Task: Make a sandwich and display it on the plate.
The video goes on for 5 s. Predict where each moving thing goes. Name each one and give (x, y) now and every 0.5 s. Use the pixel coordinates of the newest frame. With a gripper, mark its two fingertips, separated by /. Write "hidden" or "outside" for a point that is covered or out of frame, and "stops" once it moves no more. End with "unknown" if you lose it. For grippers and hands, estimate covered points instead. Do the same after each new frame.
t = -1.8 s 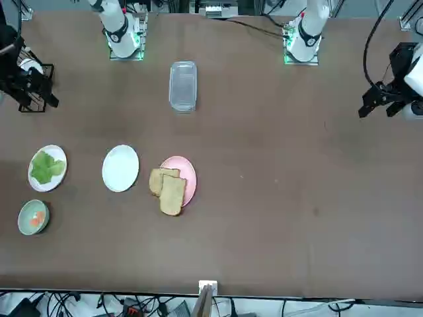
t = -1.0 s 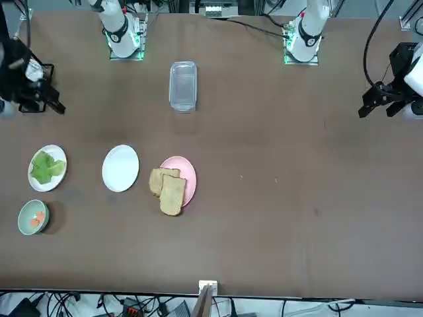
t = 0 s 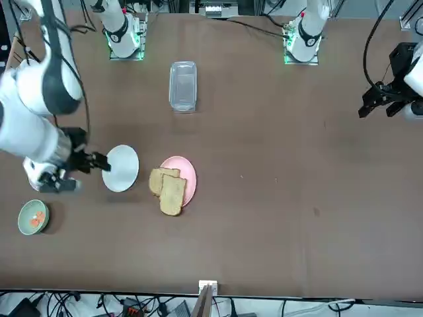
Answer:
left gripper: (109, 169)/(89, 171) (127, 184)/(109, 189) (144, 199)/(129, 208) (160, 211)/(145, 221) (164, 210)/(150, 221) (165, 210)/(152, 220) (167, 209)/(156, 218) (170, 208)/(159, 216) (171, 208)/(161, 216) (172, 208)/(163, 215) (172, 207)/(166, 213)

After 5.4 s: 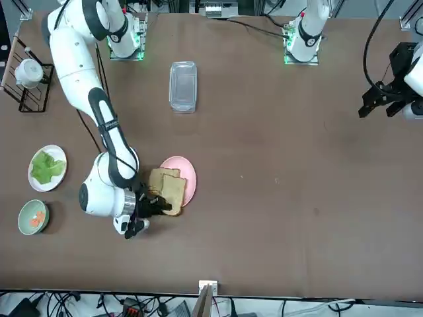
light bread slice: (172, 195) (172, 196) (169, 189) (166, 181) (148, 182) (121, 182) (113, 182) (114, 179) (117, 173) (120, 167) (120, 166)
left gripper: (172, 207)/(169, 211) (170, 209)/(167, 211) (169, 200)/(167, 203) (168, 192)/(166, 195) (146, 195)/(145, 198) (115, 197)/(114, 199) (106, 194)/(104, 197) (106, 189)/(104, 192) (108, 182)/(106, 185) (110, 175)/(109, 178) (111, 175)/(109, 177)

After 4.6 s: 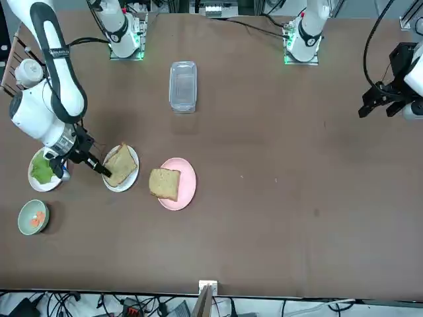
left gripper: (111, 174)/(109, 176) (111, 175)/(109, 178) (112, 176)/(110, 178) (113, 176)/(111, 179) (114, 178)/(108, 179) (101, 181)/(93, 180) (83, 184)/(75, 182) (65, 188)/(56, 184) (61, 194)/(51, 193) (58, 200)/(46, 202) (54, 206)/(41, 211)

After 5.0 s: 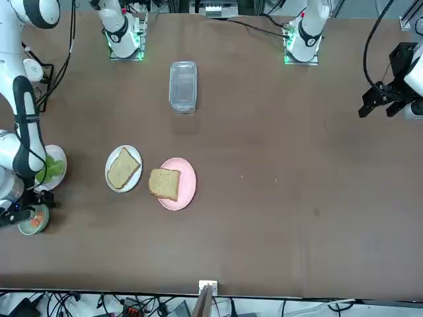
green bowl: (33, 217) (33, 218) (32, 219) (35, 219) (50, 213) (77, 199) (104, 183) (111, 176) (119, 169) (122, 165) (121, 165)
orange shrimp pieces: (37, 219) (37, 219) (37, 219) hidden (54, 214) (81, 199) hidden hidden hidden hidden hidden
left gripper: (54, 206)/(41, 211) (53, 211)/(41, 214) (51, 214)/(44, 215) (54, 214)/(50, 215) (69, 210)/(65, 210) (93, 199)/(89, 197) (118, 184)/(114, 183) (124, 178)/(120, 177) (130, 172)/(127, 172) (132, 169)/(129, 169) (129, 169)/(126, 169)

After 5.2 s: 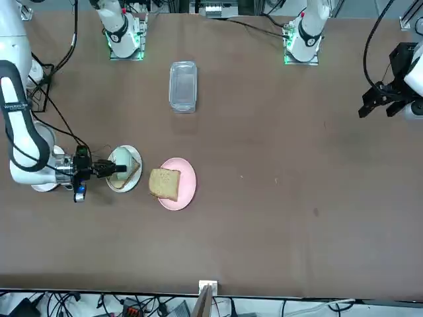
green bowl: (121, 164) (121, 164) (120, 164) (118, 164) (118, 164) (118, 164) (114, 165) (110, 165) (100, 172) (90, 191) (68, 207)
left gripper: (127, 168)/(124, 168) (124, 168)/(122, 168) (122, 166)/(120, 167) (119, 166)/(117, 167) (117, 165)/(115, 166) (116, 165)/(114, 166) (112, 164)/(111, 166) (107, 164)/(106, 165) (100, 169)/(98, 171) (96, 185)/(93, 186) (80, 201)/(76, 202)

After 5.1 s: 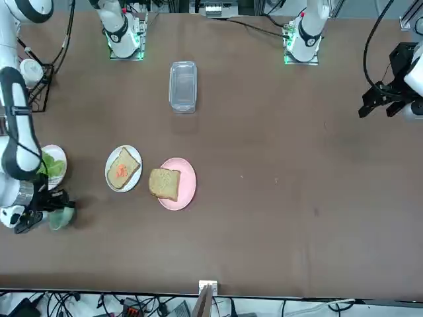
green bowl: (61, 211) (45, 219) (35, 220) (34, 222) stops
left gripper: (75, 205)/(71, 205) (62, 210)/(57, 211) (54, 211)/(49, 213) (54, 215)/(46, 215) (51, 215)/(41, 216) (45, 212)/(34, 214) (40, 209)/(26, 212) (45, 188)/(31, 192) (50, 167)/(35, 172) (53, 157)/(38, 162) (54, 158)/(40, 163)

